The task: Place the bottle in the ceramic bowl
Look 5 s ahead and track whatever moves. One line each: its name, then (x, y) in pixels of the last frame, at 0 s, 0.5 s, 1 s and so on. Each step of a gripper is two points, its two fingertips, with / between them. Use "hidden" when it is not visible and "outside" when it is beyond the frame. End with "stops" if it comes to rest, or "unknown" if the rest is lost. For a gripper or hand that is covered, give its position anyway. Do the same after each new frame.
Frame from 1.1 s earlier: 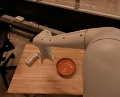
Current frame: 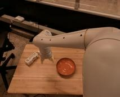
small white bottle: (32, 59) (32, 59) (32, 59) (32, 59) (32, 59) (32, 59) (32, 59) (32, 59) (32, 59) hidden (35, 60)
robot's right gripper: (42, 64)/(54, 62) (42, 64)/(54, 62) (42, 63)/(54, 62) (42, 63)/(54, 62) (35, 59)/(46, 57) (32, 57)/(42, 55) (29, 57)/(39, 55) (26, 57)/(36, 54) (25, 58)/(35, 56) (28, 59)/(37, 56) (33, 59)/(42, 57)

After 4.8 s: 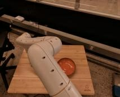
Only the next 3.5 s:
small white bottle: (35, 60) hidden hidden (37, 56) (47, 57) (58, 63) (65, 65) (66, 65)
robot's right gripper: (31, 59)/(40, 57) (34, 60)/(42, 58) (36, 60)/(41, 59) (38, 57)/(39, 57) (47, 58)/(48, 58) (59, 62)/(60, 62) (64, 64)/(70, 66) (61, 62)/(72, 66)

